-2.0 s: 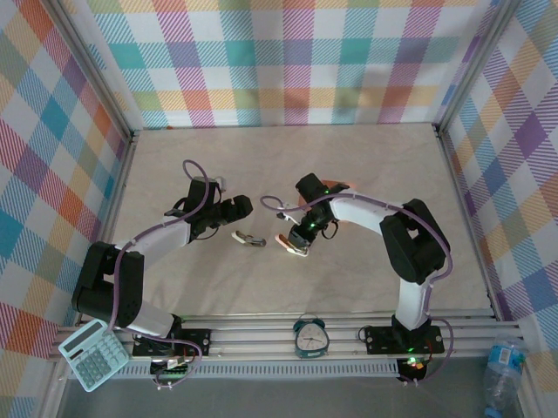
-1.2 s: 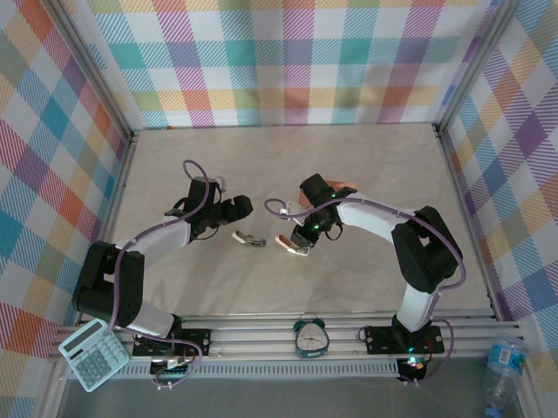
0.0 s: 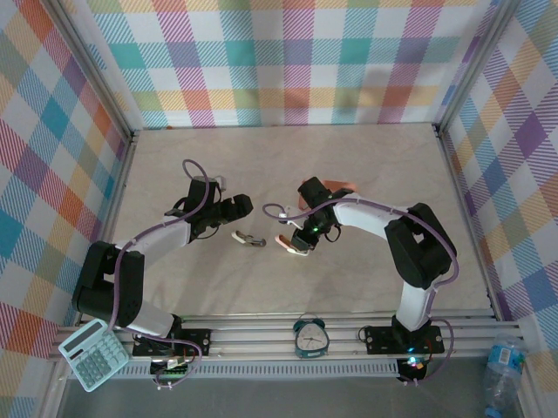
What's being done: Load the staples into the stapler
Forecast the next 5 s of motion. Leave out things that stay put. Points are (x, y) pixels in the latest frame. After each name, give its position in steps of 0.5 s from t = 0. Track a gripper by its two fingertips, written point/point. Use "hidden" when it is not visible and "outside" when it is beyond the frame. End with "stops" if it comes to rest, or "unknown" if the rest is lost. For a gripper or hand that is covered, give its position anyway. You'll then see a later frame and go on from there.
robot's right gripper: (294, 246)/(295, 243) (294, 246)/(295, 243) (294, 246)/(295, 243) (295, 248)/(296, 245) (295, 245)/(296, 242) (308, 242)/(309, 239) (323, 251)/(326, 249) (322, 255)/(329, 251) (324, 256)/(331, 253) stops

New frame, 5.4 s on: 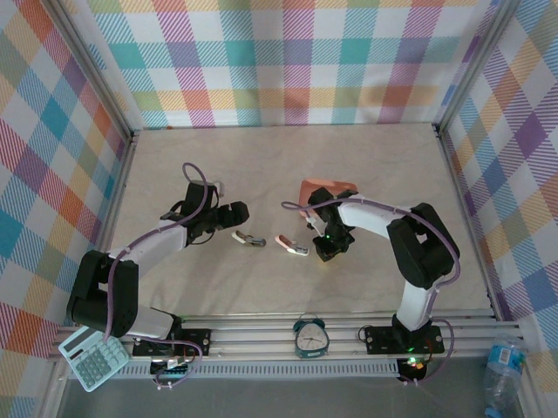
robot's left gripper: (224, 218)/(244, 212) (223, 219)/(243, 213) (223, 225)/(243, 219) (213, 224)/(233, 216) (208, 225)/(227, 215) (208, 225)/(227, 216) (208, 225)/(227, 216) (208, 226)/(227, 216) (208, 223)/(227, 214) (224, 205)/(241, 201) (264, 226)/(282, 224)
robot's right gripper: (326, 259)/(331, 255) (328, 258)/(332, 255) (331, 250)/(333, 247) (320, 242)/(321, 238) (308, 246)/(308, 243) (306, 250)/(306, 247) (306, 251)/(306, 247) (307, 249)/(308, 246) (306, 243)/(307, 240) (320, 241)/(322, 238) (328, 238)/(331, 236)

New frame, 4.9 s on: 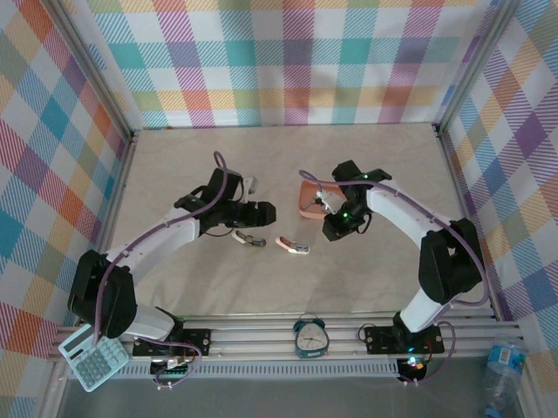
pink and white stapler: (293, 246) (293, 246) (294, 245) (299, 242) (306, 239) (312, 239) stops
robot's left gripper: (257, 219)/(275, 217) (274, 246)/(293, 241) (279, 250)/(298, 244) (292, 237)/(311, 233) (299, 231)/(318, 227) (310, 226)/(328, 222) (305, 227)/(323, 223) (288, 207)/(306, 202) (281, 214)/(299, 209) stops
robot's right gripper: (328, 238)/(331, 236) (330, 241)/(334, 240) (332, 239)/(336, 238) (335, 241)/(339, 240) (340, 244)/(344, 243) (348, 246)/(352, 247) (348, 256)/(353, 256) (350, 265)/(355, 265) (350, 266)/(358, 267) (348, 262)/(355, 263) (350, 262)/(354, 263)

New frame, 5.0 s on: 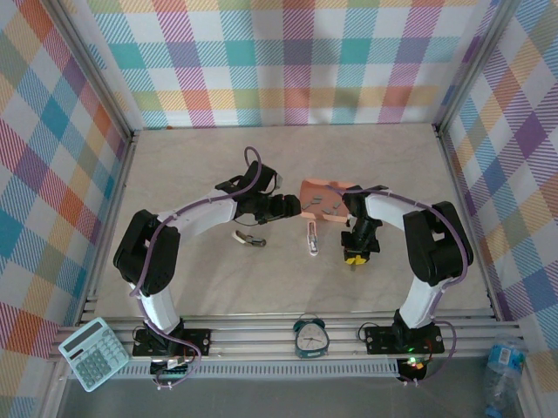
metal staple strip: (353, 266) hidden hidden (312, 245) stops
robot's left gripper: (278, 216)/(297, 211) (266, 212)/(285, 206) (231, 202)/(250, 193) (214, 207)/(232, 196) stops
robot's right gripper: (350, 262)/(354, 263) (342, 248)/(345, 248) (318, 238)/(321, 237) (311, 235)/(314, 235) (312, 235)/(315, 235) (311, 235)/(314, 234) (311, 235)/(314, 235) (312, 236)/(315, 236) stops

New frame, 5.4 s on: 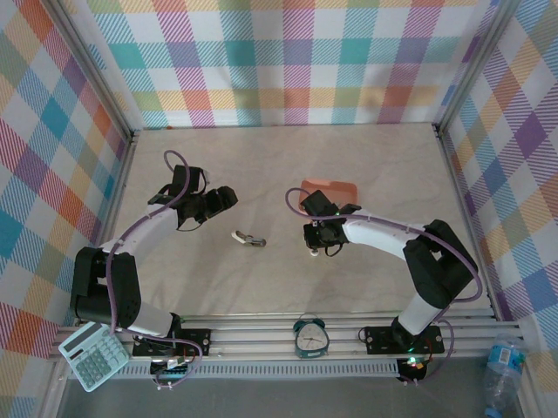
robot's left gripper: (215, 210)/(233, 200) (215, 209)/(233, 199) (215, 209)/(232, 199) (215, 209)/(232, 199) (215, 210)/(233, 200) (216, 210)/(233, 200) (215, 210)/(233, 200) (215, 210)/(233, 200) (215, 208)/(233, 198) (216, 202)/(234, 192) (219, 196)/(237, 186)
robot's right gripper: (311, 240)/(317, 239) (313, 235)/(316, 235) (312, 238)/(315, 238) (312, 240)/(315, 239) (313, 242)/(316, 241) (306, 236)/(313, 234) (304, 238)/(311, 237) (306, 242)/(312, 241) (309, 228)/(317, 228) (322, 201)/(331, 202) (327, 197)/(336, 199)

